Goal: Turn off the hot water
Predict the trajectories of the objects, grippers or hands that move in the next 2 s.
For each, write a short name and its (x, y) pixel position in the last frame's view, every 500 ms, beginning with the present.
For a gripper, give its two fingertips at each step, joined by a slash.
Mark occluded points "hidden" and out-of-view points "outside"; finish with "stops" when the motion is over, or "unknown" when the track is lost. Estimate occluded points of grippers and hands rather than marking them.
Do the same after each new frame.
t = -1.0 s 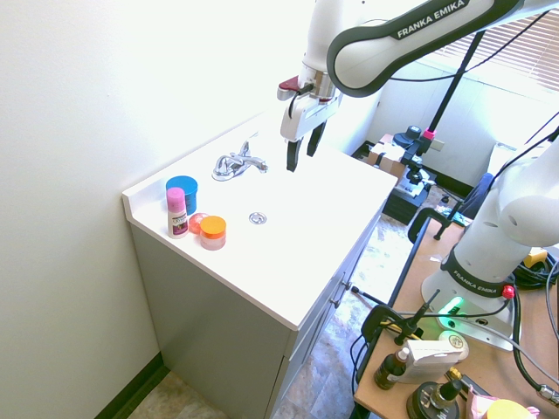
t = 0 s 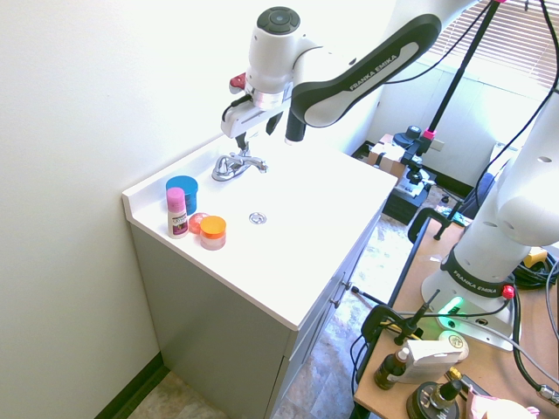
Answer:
robot gripper: (243, 149)/(268, 134) (243, 157)/(269, 141) (240, 164)/(266, 148) (230, 167)/(256, 152) (220, 167)/(245, 151)

